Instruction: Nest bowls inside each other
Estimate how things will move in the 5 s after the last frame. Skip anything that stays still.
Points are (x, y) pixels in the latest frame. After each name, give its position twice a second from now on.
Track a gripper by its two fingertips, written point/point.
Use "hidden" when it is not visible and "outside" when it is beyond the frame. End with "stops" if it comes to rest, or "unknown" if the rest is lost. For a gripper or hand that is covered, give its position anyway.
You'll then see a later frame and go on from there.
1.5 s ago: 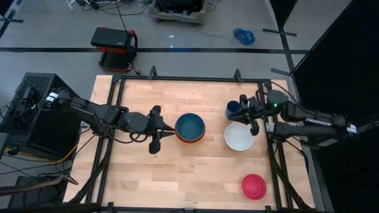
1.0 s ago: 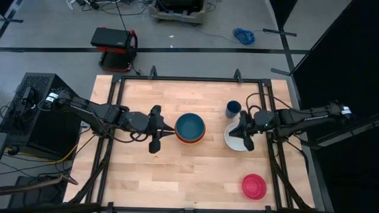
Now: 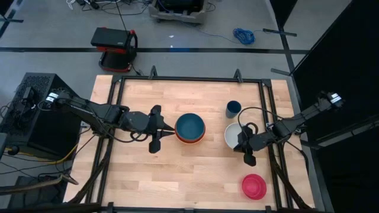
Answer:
white bowl: (239, 137) (239, 137) (239, 137) (239, 137) (239, 137) (239, 137) (239, 137) (239, 137) (237, 135) (229, 126) (217, 116)
robot's right gripper: (234, 151)/(234, 149) (233, 151)/(233, 145) (237, 150)/(237, 143) (238, 151)/(238, 144) (235, 151)/(235, 144) (233, 150)/(233, 146) (234, 152)/(234, 147) (235, 153)/(235, 148) (236, 149)/(236, 148) (227, 143)/(227, 143) (214, 130)/(214, 130)

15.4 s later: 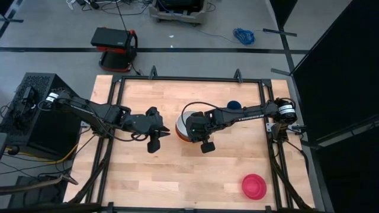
robot's right gripper: (196, 137)/(196, 137) (194, 137)/(194, 137) (193, 148)/(193, 148) (197, 162)/(197, 162) (211, 159)/(211, 159) (235, 165)/(235, 165) (247, 168)/(247, 168) (247, 168)/(247, 168) (251, 169)/(251, 168) (251, 174)/(249, 165) (251, 181)/(248, 171)

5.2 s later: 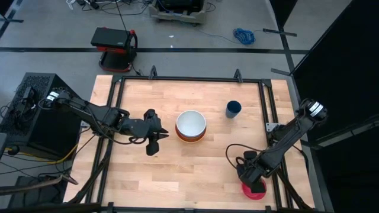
pink bowl: (254, 186) (254, 186) (244, 175) (230, 158) (215, 141) (200, 124) (197, 121) (196, 122) (196, 122) (194, 123) (193, 124)
robot's right gripper: (250, 180)/(248, 172) (249, 176)/(249, 174) (245, 168)/(245, 168) (225, 134)/(225, 134) (211, 110)/(211, 110) (201, 111)/(201, 111) (197, 114)/(197, 114) (198, 114)/(198, 114) (198, 114)/(198, 114) (197, 116)/(198, 112) (206, 113)/(207, 107)

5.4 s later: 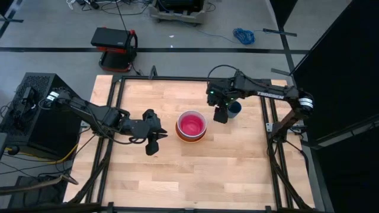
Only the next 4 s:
dark blue cup: (233, 109) (233, 109) (233, 109) (233, 109) (233, 109) (234, 110) (236, 108) (227, 115) (227, 128)
robot's right gripper: (217, 113)/(218, 107) (220, 124)/(220, 120) (231, 130)/(232, 125) (233, 120)/(235, 113) (233, 118)/(236, 111) (234, 118)/(237, 111) (234, 115)/(235, 114) (229, 122)/(229, 122) (229, 134)/(229, 134)

